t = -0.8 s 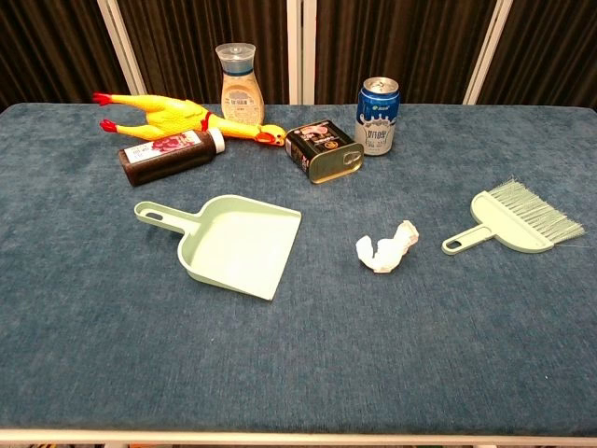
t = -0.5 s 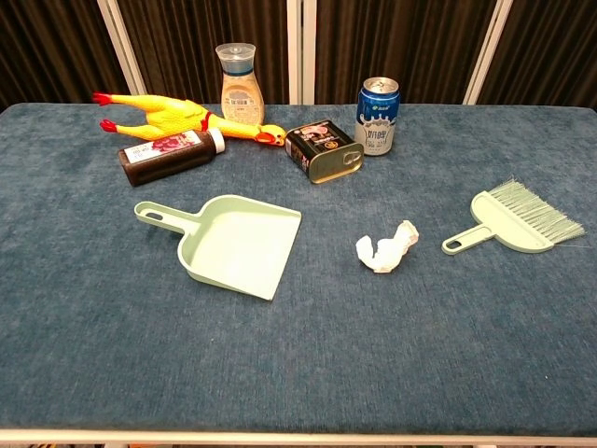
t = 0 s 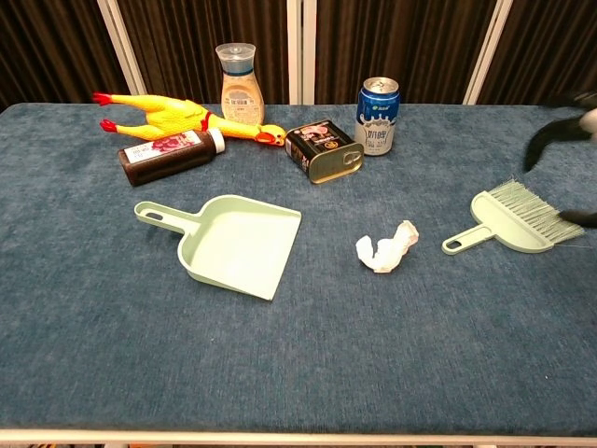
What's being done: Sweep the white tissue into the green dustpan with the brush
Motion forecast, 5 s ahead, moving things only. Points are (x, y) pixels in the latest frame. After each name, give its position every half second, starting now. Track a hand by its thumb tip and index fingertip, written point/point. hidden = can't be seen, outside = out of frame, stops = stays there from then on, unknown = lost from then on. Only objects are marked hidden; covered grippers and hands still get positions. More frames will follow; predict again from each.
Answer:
green hand brush: (519, 219) (519, 219) (519, 219) (519, 218) (524, 199) (542, 157) (559, 134) (561, 144) (553, 159) (493, 198) (426, 222)
left robot hand: outside outside outside outside outside outside (104, 216)/(127, 188) (145, 226)/(159, 205) (153, 226)/(163, 207) (144, 228)/(151, 208) (155, 228)/(159, 208)
right robot hand: (561, 215)/(526, 169) (505, 239)/(477, 205) (471, 251)/(448, 229) (468, 247)/(451, 231) (473, 222)/(459, 207) (493, 169)/(479, 151) (510, 143)/(496, 123) (513, 152)/(500, 132) (506, 161)/(494, 143) (452, 181)/(441, 164) (389, 195)/(382, 177)

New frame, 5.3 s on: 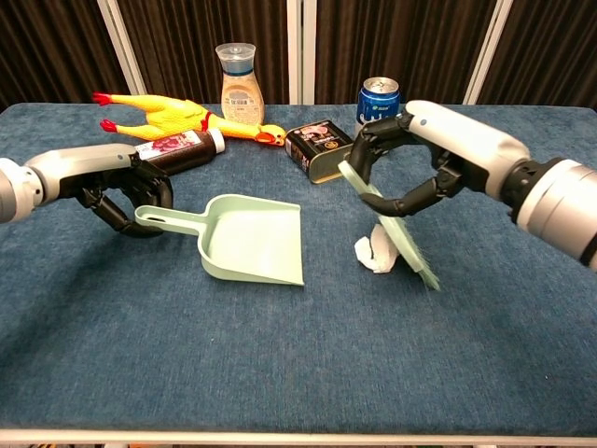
green hand brush: (396, 230) (327, 216) (332, 217) (358, 232) (316, 212) (398, 171) (405, 191) (346, 196) (306, 188) (384, 162) (468, 193)
green dustpan: (242, 238) (253, 244) (278, 249) (284, 246) (296, 245) (280, 235) (296, 240) (309, 241) (313, 240) (308, 251) (307, 253)
crumpled white tissue: (379, 249) (332, 252) (330, 249) (335, 241) (296, 240) (337, 232) (356, 233) (342, 233) (305, 235) (299, 245) (295, 247)
left robot hand: (161, 231)/(166, 210) (172, 236)/(176, 215) (196, 239)/(200, 217) (204, 234)/(208, 213) (218, 229)/(221, 207) (202, 223)/(204, 201) (218, 225)/(221, 203) (232, 224)/(236, 202) (236, 225)/(240, 203) (229, 220)/(238, 202) (203, 199)/(218, 173)
right robot hand: (362, 197)/(356, 180) (291, 177)/(290, 161) (297, 179)/(295, 162) (326, 192)/(323, 175) (280, 170)/(280, 153) (364, 135)/(363, 116) (372, 158)/(368, 140) (312, 159)/(310, 141) (270, 148)/(268, 133) (347, 127)/(343, 108) (425, 181)/(416, 165)

